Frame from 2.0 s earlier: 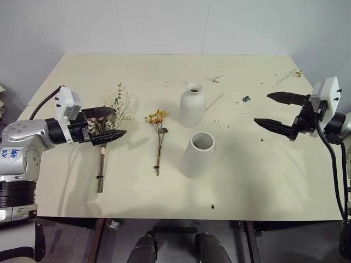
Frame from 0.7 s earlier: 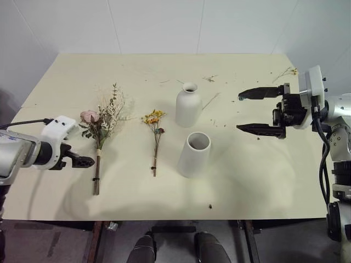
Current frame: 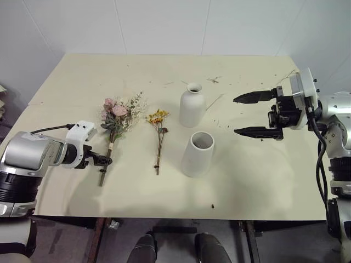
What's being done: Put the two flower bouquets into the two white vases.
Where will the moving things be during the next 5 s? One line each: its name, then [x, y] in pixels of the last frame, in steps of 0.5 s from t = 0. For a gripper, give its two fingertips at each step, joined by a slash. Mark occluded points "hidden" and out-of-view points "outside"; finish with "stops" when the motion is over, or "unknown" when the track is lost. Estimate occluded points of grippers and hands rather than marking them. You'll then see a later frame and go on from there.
pink rose bouquet: [117, 128] [108, 126] [111, 124] [117, 124] [121, 71] [134, 5] [171, 3] [192, 8] [193, 14] [197, 30] [199, 56]
left gripper: [112, 161]/[108, 162] [115, 154]/[111, 155] [116, 150]/[112, 151] [113, 149]/[110, 149] [125, 98]/[122, 97] [151, 32]/[148, 30] [184, 22]/[182, 20] [202, 32]/[199, 30] [201, 42]/[198, 41] [202, 58]/[199, 56] [202, 82]/[199, 80]
right gripper: [233, 100]/[234, 131] [232, 103]/[233, 133] [232, 104]/[233, 134] [233, 99]/[234, 130] [242, 95]/[240, 126] [259, 92]/[251, 122] [272, 93]/[258, 123] [277, 96]/[260, 125] [278, 97]/[258, 125] [277, 97]/[256, 124] [276, 96]/[254, 123]

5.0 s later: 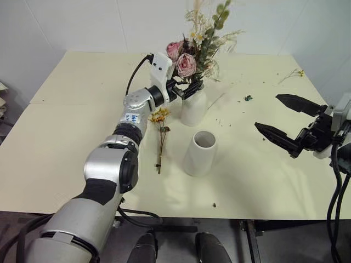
pink rose bouquet: [199, 56] [195, 57] [196, 60] [196, 61] [198, 63] [195, 64] [194, 64] [198, 65] [203, 66] stops
yellow flower bouquet: [160, 134] [160, 134] [160, 134] [160, 134] [162, 134] [163, 135] [152, 120] [141, 81] [154, 38] [197, 38] [216, 48]
left gripper: [202, 82]/[199, 80] [185, 107]/[178, 96] [170, 133]/[165, 128] [167, 151]/[162, 148] [172, 153]/[167, 150] [159, 147]/[156, 146] [149, 134]/[146, 132] [144, 106]/[142, 103] [165, 78]/[162, 75] [201, 81]/[198, 78] [218, 90]/[215, 88]
right gripper: [276, 96]/[254, 123] [263, 97]/[249, 125] [252, 98]/[245, 128] [243, 105]/[240, 136] [238, 105]/[233, 137] [242, 104]/[236, 135] [246, 103]/[239, 134] [261, 99]/[253, 129] [284, 91]/[274, 119] [263, 115]/[261, 144] [248, 122]/[250, 152]

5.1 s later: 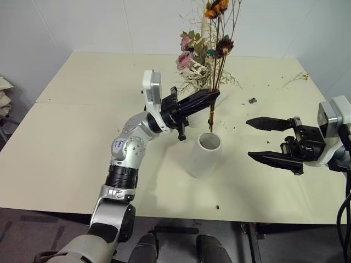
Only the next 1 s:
yellow flower bouquet: [218, 50] [216, 98] [218, 126]
left gripper: [220, 93]/[218, 90] [222, 121]/[218, 109] [196, 129]/[194, 101]
right gripper: [246, 122]/[248, 153] [245, 120]/[245, 149] [269, 119]/[265, 147]

